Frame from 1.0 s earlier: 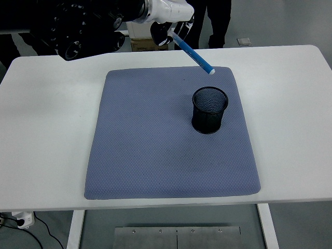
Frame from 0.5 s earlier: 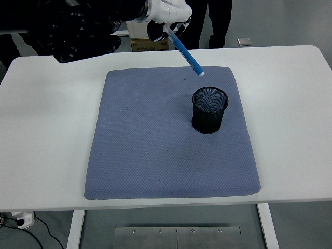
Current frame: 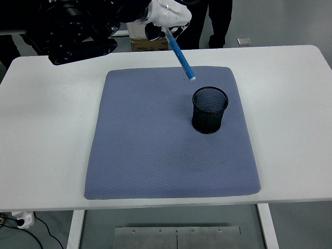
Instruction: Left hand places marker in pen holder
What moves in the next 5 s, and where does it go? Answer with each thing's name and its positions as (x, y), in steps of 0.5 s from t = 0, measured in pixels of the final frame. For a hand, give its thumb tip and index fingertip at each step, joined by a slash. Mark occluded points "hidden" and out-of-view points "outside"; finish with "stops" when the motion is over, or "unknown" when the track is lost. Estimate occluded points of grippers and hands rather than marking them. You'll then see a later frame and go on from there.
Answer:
blue marker: (179, 53) (178, 63) (181, 70) (185, 72) (184, 82) (185, 84) (189, 88) (203, 96) (213, 106) (208, 114) (208, 114)
white and black robot hand: (162, 36)/(171, 36) (161, 47)/(172, 45) (165, 54)/(176, 52) (169, 55)/(180, 53) (167, 66)/(179, 63) (167, 68)/(179, 66) (172, 72)/(184, 70) (178, 71)/(188, 69) (183, 66)/(190, 65) (181, 58)/(189, 56) (175, 53)/(182, 50)

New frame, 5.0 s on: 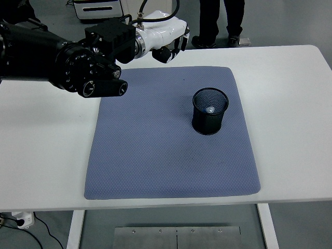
white and black robot hand: (176, 53)/(183, 50) (163, 43)/(171, 38) (151, 38)/(160, 28) (144, 36)/(152, 25) (131, 40)/(139, 30) (111, 36)/(119, 28) (97, 27)/(98, 12) (97, 25)/(88, 10) (97, 24)/(77, 12) (96, 28)/(69, 24) (92, 36)/(68, 37)

